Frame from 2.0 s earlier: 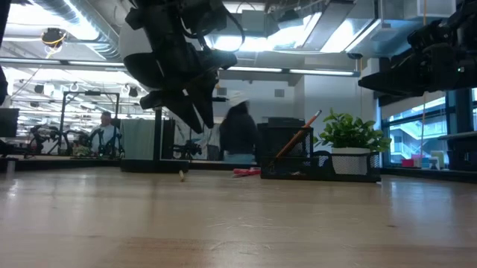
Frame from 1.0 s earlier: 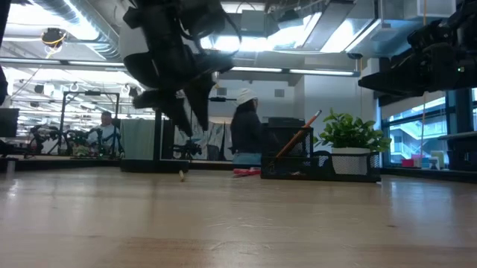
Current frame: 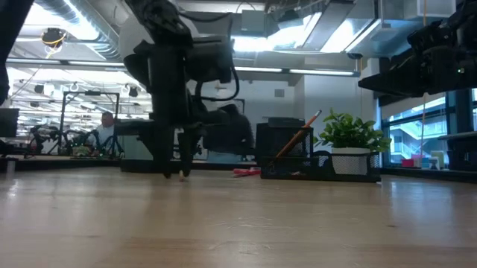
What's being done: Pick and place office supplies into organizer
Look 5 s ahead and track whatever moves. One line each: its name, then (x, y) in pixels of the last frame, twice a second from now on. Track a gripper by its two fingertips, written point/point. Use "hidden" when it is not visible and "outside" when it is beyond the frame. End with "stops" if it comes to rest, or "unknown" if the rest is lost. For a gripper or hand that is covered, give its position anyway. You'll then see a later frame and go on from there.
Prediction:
yellow pencil: (182, 176) (180, 176) (177, 176) (180, 176) (189, 148) (261, 53) (273, 65) (285, 77) (297, 89) (306, 110) (298, 115)
robot's left gripper: (170, 177)/(186, 177) (163, 183)/(178, 183) (164, 184)/(170, 184) (168, 180)/(170, 180) (180, 150)/(182, 149) (266, 58)/(266, 55) (282, 51)/(282, 50) (287, 69)/(287, 68) (292, 108)/(293, 108) (298, 131)/(298, 131) (291, 131)/(291, 131)

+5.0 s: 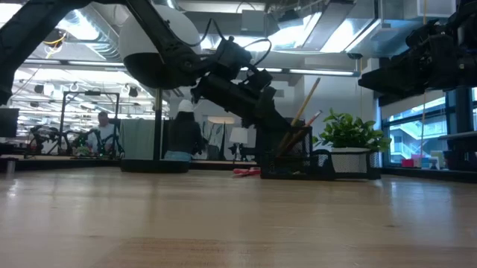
yellow pencil: (298, 115) (297, 117) (298, 132) (293, 132) stops
robot's left gripper: (291, 131)/(291, 131) (290, 133)/(291, 133) (290, 134)/(292, 133) (291, 131)/(293, 130) (291, 97)/(294, 94) (248, 88)/(253, 82) (215, 113)/(225, 110) (232, 154)/(242, 153) (239, 165)/(249, 165) (232, 171)/(242, 172) (232, 179)/(242, 180)

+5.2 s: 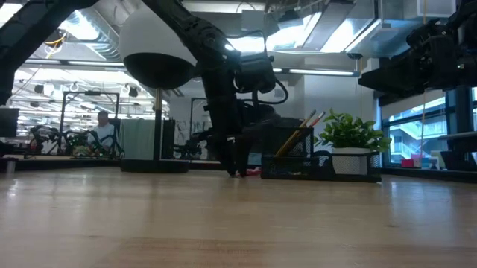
red-handled scissors: (250, 173) (249, 173) (230, 170) (220, 174) (218, 174) (218, 174) (218, 174) (218, 175) (210, 171) (212, 129) (245, 102)
robot's left gripper: (228, 181)/(238, 182) (228, 183)/(230, 183) (196, 173)/(198, 173) (162, 155)/(162, 155) (218, 150)/(223, 150) (233, 157)/(243, 157) (231, 170)/(241, 172) (232, 177)/(239, 178) (231, 175)/(237, 175) (226, 144)/(232, 142) (295, 22)/(296, 14)

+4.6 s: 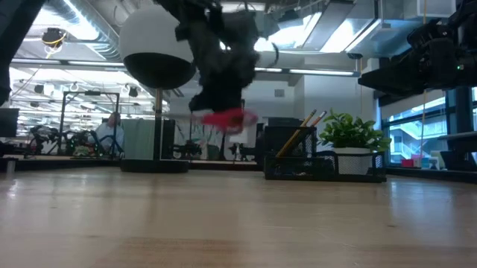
red-handled scissors: (213, 119) (253, 97) (293, 76) (305, 79) (296, 104) (295, 119) (299, 126) (303, 127) stops
robot's left gripper: (232, 130)/(237, 126) outside (319, 32)/(321, 28) (316, 59)/(319, 56) (303, 85)/(306, 82) (301, 105)/(304, 103) (300, 110)/(304, 106) (302, 93)/(307, 87) (302, 41)/(301, 31) (157, 72)/(156, 46) outside

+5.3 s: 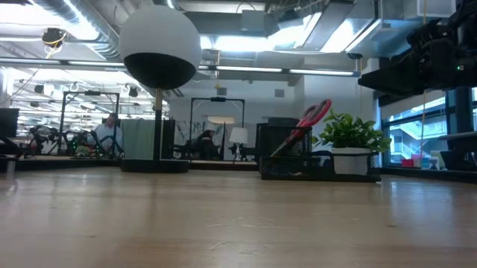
robot's left gripper: outside outside outside outside outside outside outside outside outside outside (60, 67)/(60, 67)

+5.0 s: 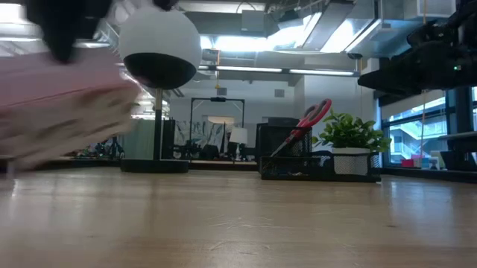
pink sticky note pad: (60, 104) (214, 77) (311, 50) (313, 44) (307, 54) (303, 60) (300, 65) stops
robot's left gripper: (60, 67)/(60, 67) (256, 66)/(256, 66) (308, 38)/(308, 38) (304, 45)/(304, 45) (298, 52)/(298, 52) (296, 55)/(296, 55) (292, 60)/(292, 60) stops
robot's right gripper: (360, 78)/(358, 81) (365, 70)/(366, 74) (379, 36)/(377, 46) (382, 7)/(377, 20) (378, 7)/(375, 21) outside/(371, 25) (339, 5)/(336, 21) (314, 11)/(304, 19) (306, 35)/(294, 37) (301, 47)/(293, 46) (300, 48)/(294, 46)

